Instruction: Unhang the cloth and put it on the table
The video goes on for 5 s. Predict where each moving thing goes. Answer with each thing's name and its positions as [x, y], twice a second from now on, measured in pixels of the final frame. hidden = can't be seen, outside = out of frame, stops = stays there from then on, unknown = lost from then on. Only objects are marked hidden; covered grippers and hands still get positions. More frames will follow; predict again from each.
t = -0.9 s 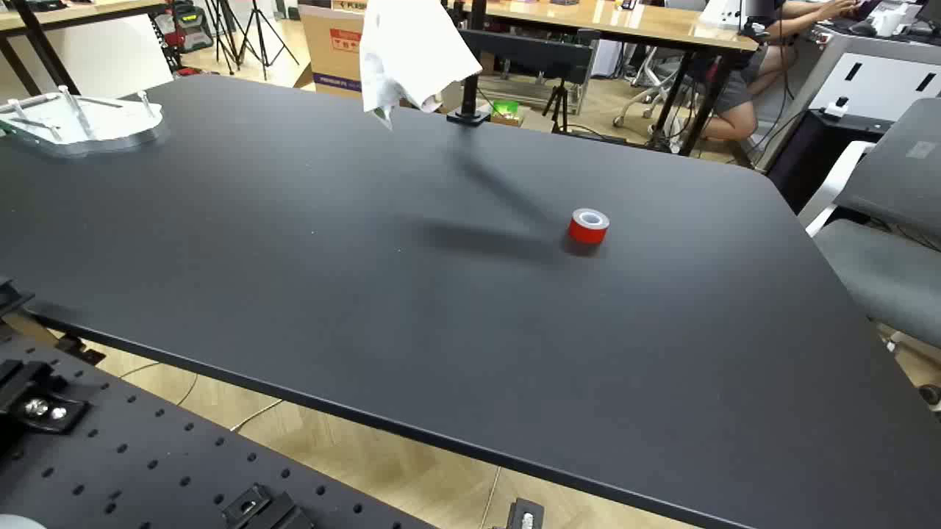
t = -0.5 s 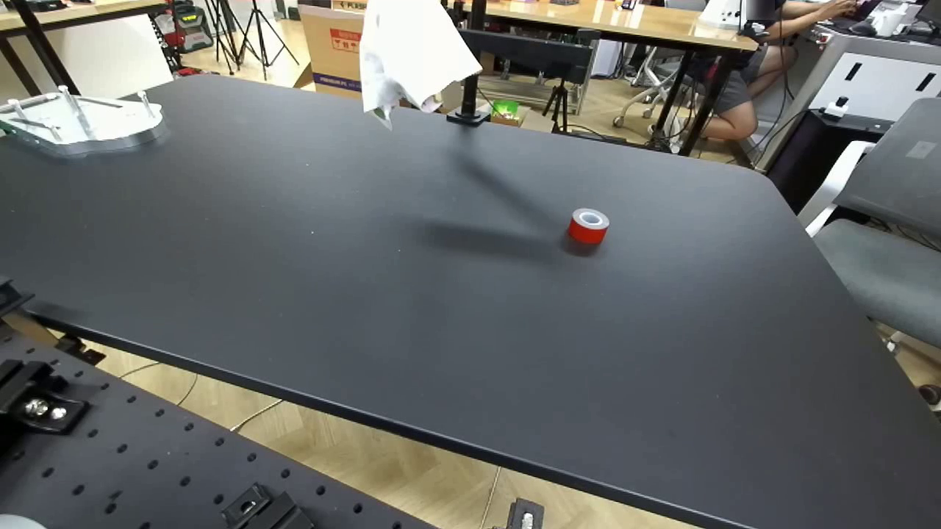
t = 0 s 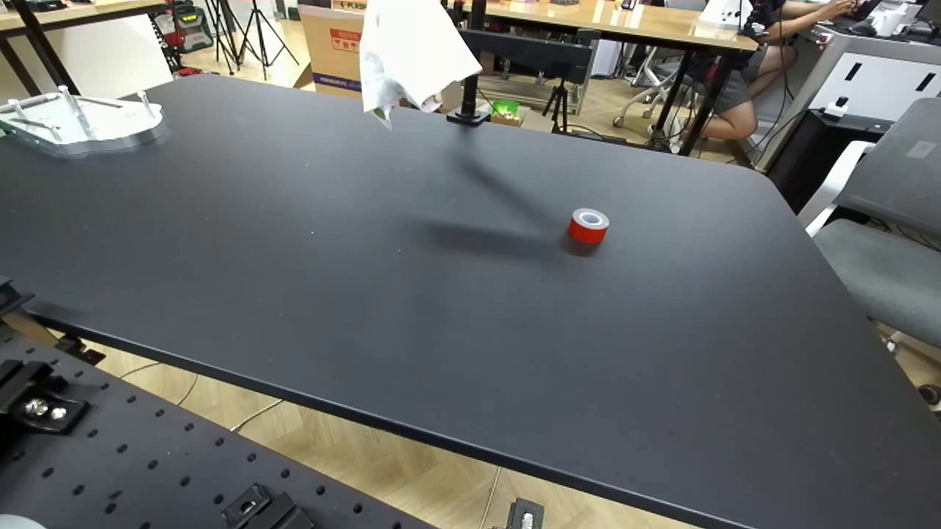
white patterned cloth: [410, 53] [410, 53] [410, 53] [410, 53] [410, 53] [409, 53] [409, 48] [460, 15] [523, 19] [583, 35] [586, 78]

